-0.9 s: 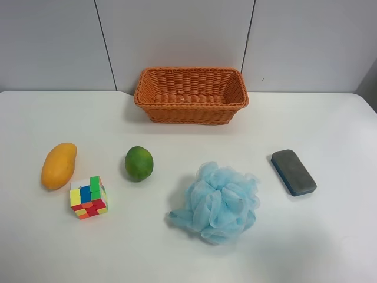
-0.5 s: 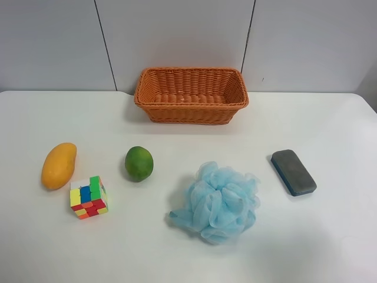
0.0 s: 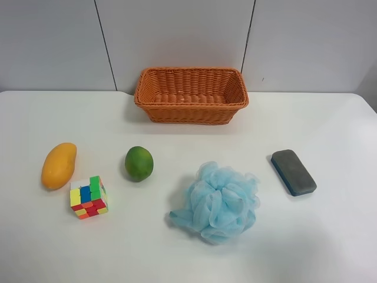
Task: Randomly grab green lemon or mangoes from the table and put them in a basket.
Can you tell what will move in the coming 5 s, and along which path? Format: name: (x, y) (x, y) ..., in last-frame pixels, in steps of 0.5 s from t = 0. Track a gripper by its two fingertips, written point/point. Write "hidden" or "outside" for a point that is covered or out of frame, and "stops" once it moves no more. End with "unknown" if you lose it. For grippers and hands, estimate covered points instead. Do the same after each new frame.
green lemon: (139, 163) (139, 163) (139, 163) (139, 163) (139, 163) (139, 163) (142, 125) (145, 77) (171, 64) (180, 78) (185, 89)
black robot gripper: outside outside (58, 102)/(109, 104) (98, 139)/(146, 138) (116, 162)/(160, 161) (124, 169)/(158, 168) (129, 129)/(160, 128) (132, 79)/(165, 77) (160, 65)/(186, 63) (170, 79)/(193, 78) (166, 86)/(197, 84)

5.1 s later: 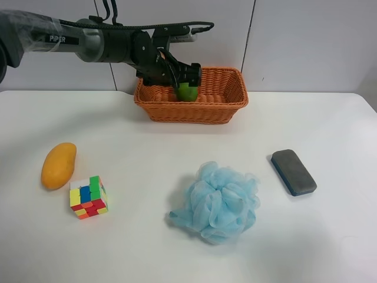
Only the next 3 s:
black robot gripper: (164, 87)/(199, 85) (149, 74)/(187, 77) (121, 50)/(165, 61) outside outside outside outside

